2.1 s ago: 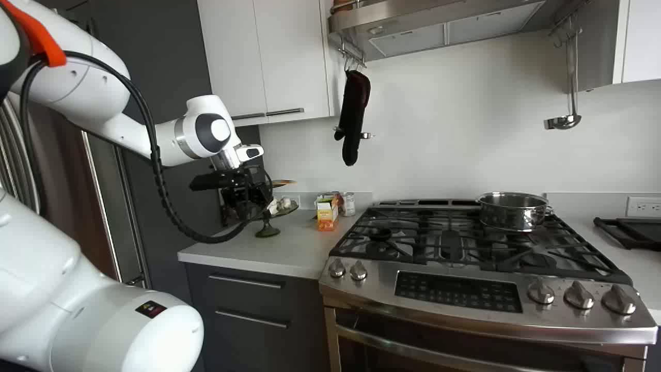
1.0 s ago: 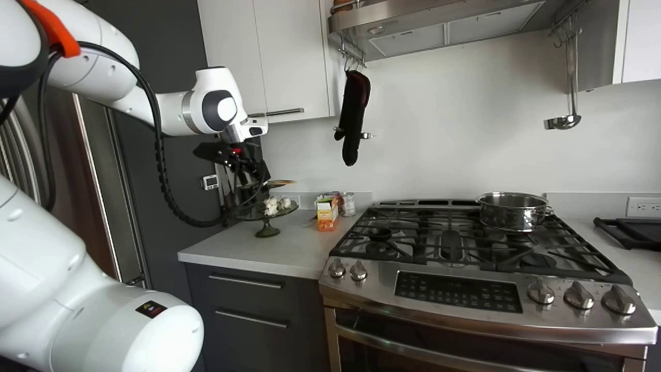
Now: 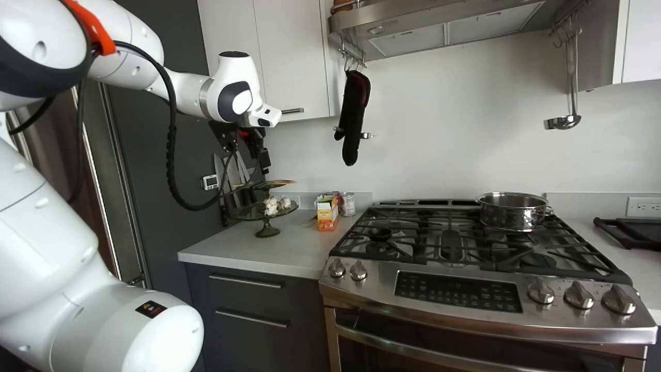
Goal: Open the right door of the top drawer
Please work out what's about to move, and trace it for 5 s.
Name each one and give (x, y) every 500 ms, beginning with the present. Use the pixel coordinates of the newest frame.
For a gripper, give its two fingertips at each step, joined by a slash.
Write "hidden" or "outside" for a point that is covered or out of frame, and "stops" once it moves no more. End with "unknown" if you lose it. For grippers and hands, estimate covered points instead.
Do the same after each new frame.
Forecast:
gripper: (267, 173)/(256, 159) (279, 143)/(272, 124) (265, 127)/(259, 107) (262, 123)/(256, 102) (260, 119)/(255, 98) (273, 123)/(269, 102) (276, 125)/(272, 108) (275, 118)/(273, 111) (273, 117)/(273, 112) (270, 117)/(269, 112) (266, 116)/(265, 112)

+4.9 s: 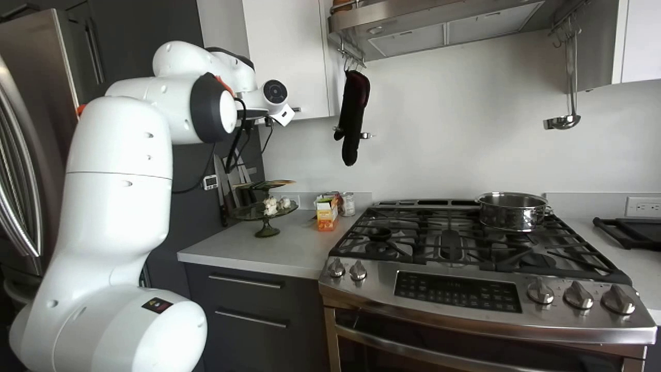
gripper: (267, 116)/(266, 112) (265, 115)/(264, 111) (276, 112)/(275, 107) (271, 110)/(266, 91) (274, 110)/(268, 81) (264, 124)/(261, 96) (240, 117)/(234, 89) (255, 84)/(244, 55) (275, 71)/(264, 43) (288, 74)/(278, 46) (271, 81)/(258, 54)

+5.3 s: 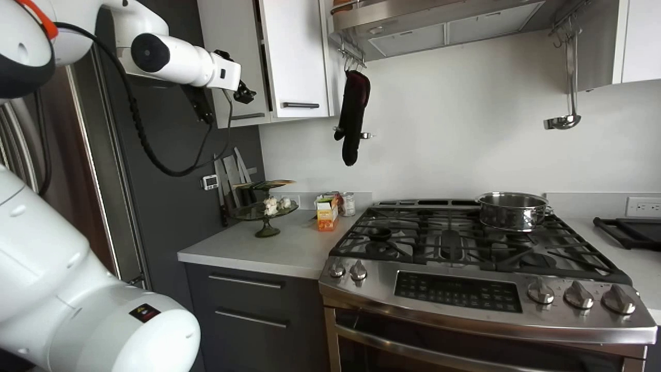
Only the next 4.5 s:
gripper: (255, 94)/(240, 69) (262, 88)/(248, 63) (264, 85)/(249, 62) (270, 87)/(256, 65) (271, 87)/(258, 64) (285, 82)/(273, 59) (295, 75)/(282, 51) (282, 87)/(271, 65) (268, 102)/(259, 81) (244, 114)/(236, 97)

